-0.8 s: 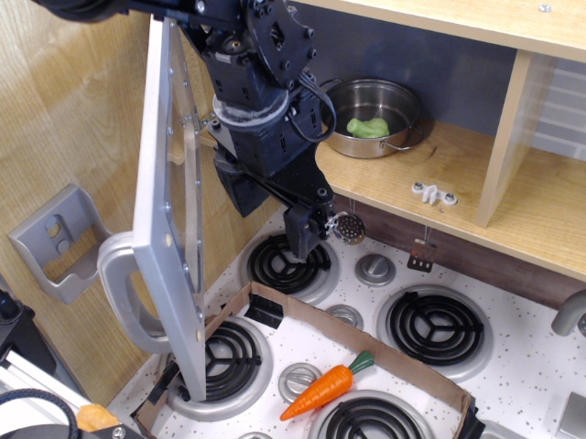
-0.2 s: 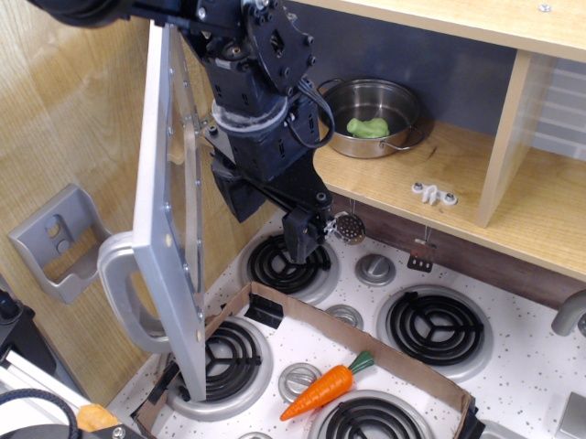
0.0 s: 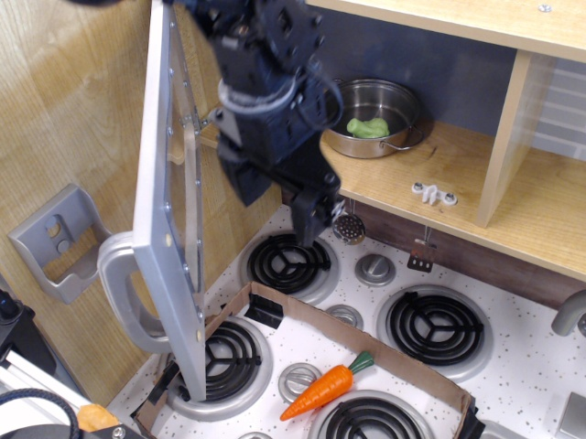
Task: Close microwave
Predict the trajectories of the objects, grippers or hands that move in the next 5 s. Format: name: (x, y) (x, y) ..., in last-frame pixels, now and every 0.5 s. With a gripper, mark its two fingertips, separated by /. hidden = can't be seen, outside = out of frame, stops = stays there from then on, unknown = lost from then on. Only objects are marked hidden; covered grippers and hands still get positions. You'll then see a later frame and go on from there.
gray microwave door: (170, 187) (170, 187) (170, 187) (170, 187) (170, 187) (181, 187) (228, 180) (285, 162) (317, 141) (335, 124) (341, 116)
black robot gripper: (247, 205)/(306, 246) (237, 142)/(305, 185) (154, 86)/(227, 134) (65, 87)/(138, 141) (31, 156)/(103, 215) (42, 196)/(114, 252) (129, 173)/(196, 220) (220, 136)/(284, 175) (271, 105)/(335, 139) (306, 87)/(370, 118) (317, 82)/(384, 108)

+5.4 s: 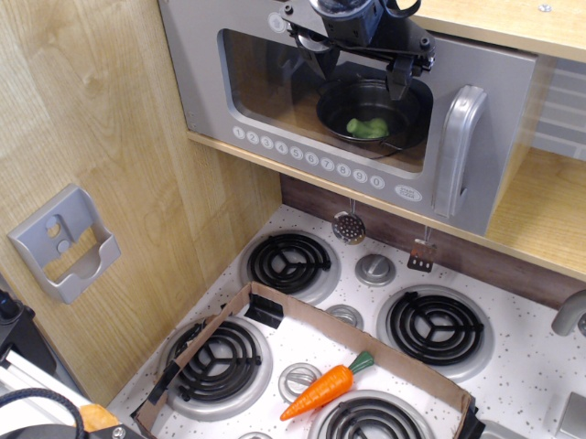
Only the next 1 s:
black robot gripper: (326, 79)/(396, 101) (310, 108)/(385, 133) (279, 130)/(354, 159)

